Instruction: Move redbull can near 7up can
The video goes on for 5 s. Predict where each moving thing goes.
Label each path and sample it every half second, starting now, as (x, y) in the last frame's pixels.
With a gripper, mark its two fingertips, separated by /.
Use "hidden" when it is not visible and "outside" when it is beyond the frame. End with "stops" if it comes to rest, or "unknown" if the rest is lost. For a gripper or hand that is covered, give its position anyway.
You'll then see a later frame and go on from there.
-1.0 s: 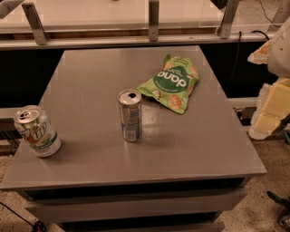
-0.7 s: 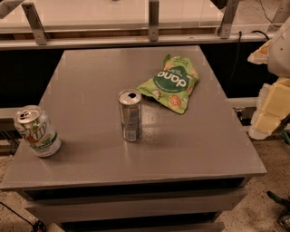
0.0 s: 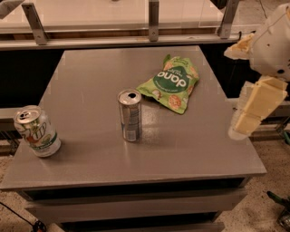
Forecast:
robot gripper: (225, 53)/(233, 137) (183, 47)/(196, 138) (167, 42)/(181, 134) (159, 40)/(169, 128) (144, 45)/(150, 123) (132, 51)/(137, 122) (123, 61)/(133, 126) (115, 74)/(127, 124) (112, 92)/(119, 115) (113, 94)/(120, 114) (110, 95)/(116, 113)

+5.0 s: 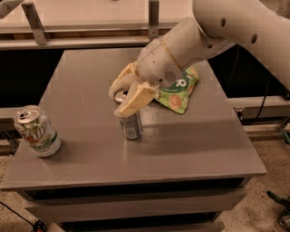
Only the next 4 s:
slim silver Red Bull can: (128, 114) (107, 108) (87, 105) (75, 109) (67, 112) (63, 114) stops
robot gripper: (110, 95)/(116, 113) (90, 88)/(95, 106) (69, 84)/(74, 103) (53, 90)/(60, 109) (44, 93)/(52, 112) (39, 94)/(47, 113) (37, 93)/(45, 114) (35, 92)/(44, 114) (32, 67)/(62, 130)

